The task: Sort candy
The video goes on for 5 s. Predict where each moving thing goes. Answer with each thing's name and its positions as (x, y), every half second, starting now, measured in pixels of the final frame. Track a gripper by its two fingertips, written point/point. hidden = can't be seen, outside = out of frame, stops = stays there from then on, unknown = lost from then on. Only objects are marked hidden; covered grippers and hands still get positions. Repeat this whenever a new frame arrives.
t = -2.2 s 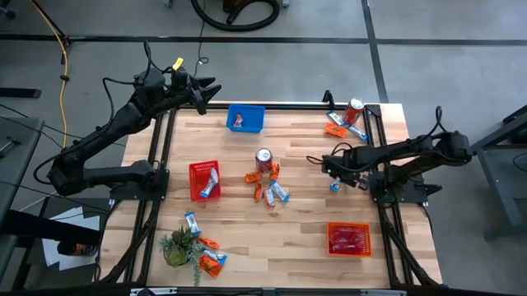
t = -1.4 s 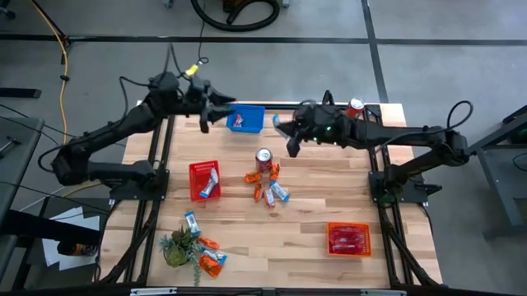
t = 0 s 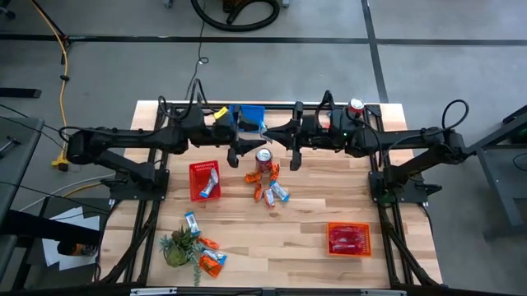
blue and white candy bar: (264, 132) (263, 131) (262, 132) (249, 137) (227, 148) (200, 171) (200, 177) (199, 184) stops
robot's left gripper: (267, 128)/(267, 141) (269, 131)/(267, 145) (272, 133)/(271, 145) (268, 135)/(268, 136) (228, 159)/(228, 159) (199, 180)/(199, 181) (200, 187)/(202, 188) (209, 175)/(214, 181) (227, 149)/(229, 156) (227, 146)/(229, 152) (227, 138)/(229, 147)
robot's right gripper: (264, 133)/(264, 133) (264, 131)/(264, 131) (262, 132)/(262, 132) (264, 125)/(265, 122) (287, 117)/(294, 106) (291, 126)/(298, 118) (290, 128)/(297, 120) (289, 153)/(293, 145) (286, 197)/(289, 187) (282, 200)/(286, 191) (293, 185)/(293, 184)

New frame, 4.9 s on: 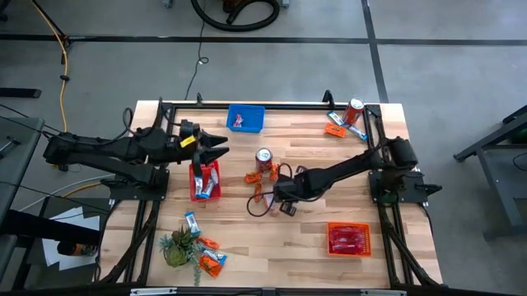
blue and white candy bar: (279, 191) (284, 154) (270, 143) (263, 144) (261, 145) (241, 134) (211, 157) (206, 176) (207, 180) stops
robot's left gripper: (228, 140)/(229, 148) (241, 133)/(245, 145) (259, 136)/(262, 148) (259, 133)/(263, 144) (261, 138)/(264, 146) (248, 132)/(248, 133) (205, 153)/(205, 153) (202, 174)/(204, 174) (202, 172)/(208, 174) (200, 198)/(199, 207) (193, 220)/(186, 226)
robot's right gripper: (289, 191)/(289, 191) (283, 157)/(283, 157) (271, 147)/(271, 147) (262, 151)/(262, 151) (261, 153)/(261, 153) (267, 149)/(271, 143) (295, 148)/(303, 139) (307, 153)/(315, 144) (309, 158)/(317, 148) (308, 156)/(316, 147) (306, 160)/(314, 152)

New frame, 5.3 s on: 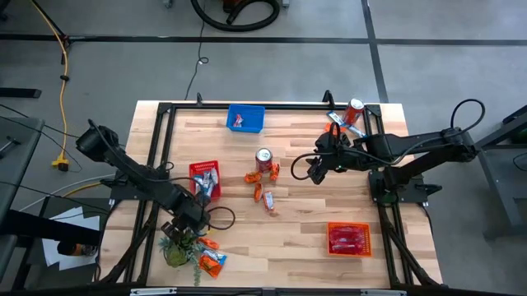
blue and white candy bar: hidden hidden hidden (225, 192) (218, 185) (210, 178) (208, 177) (209, 179) stops
robot's left gripper: (195, 217)/(188, 224) (193, 217)/(186, 224) (197, 222)/(197, 223) (223, 174)/(223, 174) (203, 180)/(203, 180) (201, 177)/(201, 177) (200, 184)/(200, 184) (201, 183)/(203, 183) (202, 176)/(207, 176) (220, 148)/(221, 150) (221, 131)/(222, 135)
robot's right gripper: (306, 160)/(314, 152) (308, 161)/(314, 152) (308, 161)/(314, 152) (308, 161)/(314, 151) (308, 161)/(314, 151) (308, 161)/(314, 151) (308, 161)/(314, 151) (307, 161)/(314, 151) (308, 161)/(314, 151) (300, 156)/(307, 148) (305, 132)/(314, 130)

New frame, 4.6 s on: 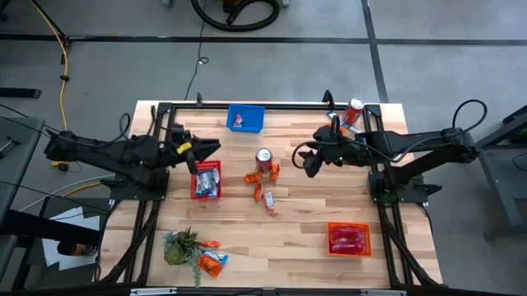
blue and white candy bar: (357, 132) (357, 132) (357, 132) (357, 132) (357, 132) (356, 133) (352, 143) (345, 164) (327, 182) (324, 186) (323, 186)
robot's left gripper: (219, 141)/(221, 144) (220, 125)/(221, 129) (212, 104)/(214, 107) (204, 94)/(208, 96) stops
robot's right gripper: (299, 153)/(306, 145) (313, 126)/(323, 125) (336, 122)/(346, 118) (355, 138)/(359, 136) (362, 132)/(362, 132) (360, 133)/(360, 133) (355, 144)/(355, 144) (346, 165)/(346, 165) (327, 178)/(327, 178) (320, 179)/(320, 178) (320, 192)/(315, 180)

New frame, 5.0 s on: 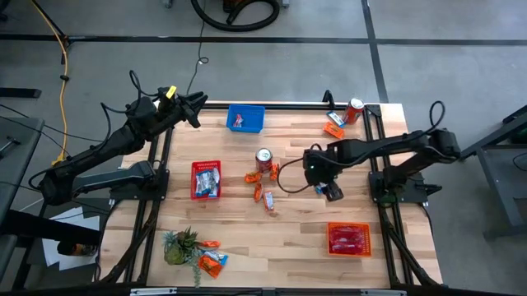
blue and white candy bar: (323, 186) (324, 185) hidden hidden hidden (282, 172) (273, 169) (262, 166) (254, 165) (251, 166) (230, 161)
robot's left gripper: (204, 93)/(207, 96) (205, 94)/(208, 97) (211, 99)/(214, 103) (227, 115)/(228, 119) (244, 137)/(245, 140) (248, 155)/(248, 159) (247, 158)/(248, 165) (251, 156)/(252, 170) (257, 161)/(257, 175) (258, 168)/(258, 172) (233, 157)/(233, 157)
robot's right gripper: (320, 192)/(315, 180) (320, 194)/(315, 182) (322, 197)/(316, 187) (319, 192)/(318, 191) (306, 187)/(306, 187) (286, 174)/(286, 174) (268, 164)/(268, 164) (260, 161)/(260, 161) (250, 162)/(250, 162) (250, 162)/(250, 162) (267, 145)/(271, 138)

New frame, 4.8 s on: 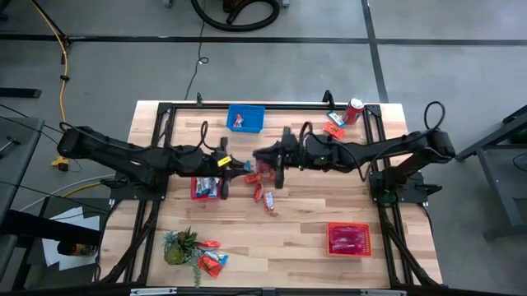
blue and white candy bar: (248, 166) (204, 154) (208, 169) (210, 174) (211, 178) stops
robot's left gripper: (252, 168)/(252, 168) (207, 155)/(207, 155) (209, 172)/(209, 172) (208, 177)/(210, 177) (207, 179)/(212, 180) (228, 168)/(229, 174) (227, 216)/(222, 225) (227, 252)/(222, 260) (226, 252)/(222, 260) (222, 253)/(218, 261) (218, 250)/(216, 256)
robot's right gripper: (253, 154)/(254, 153) (281, 150)/(289, 140) (284, 153)/(292, 144) (285, 153)/(294, 144) (286, 153)/(294, 144) (286, 153)/(294, 144) (287, 158)/(295, 148) (292, 164)/(298, 153) (292, 168)/(299, 158) stops

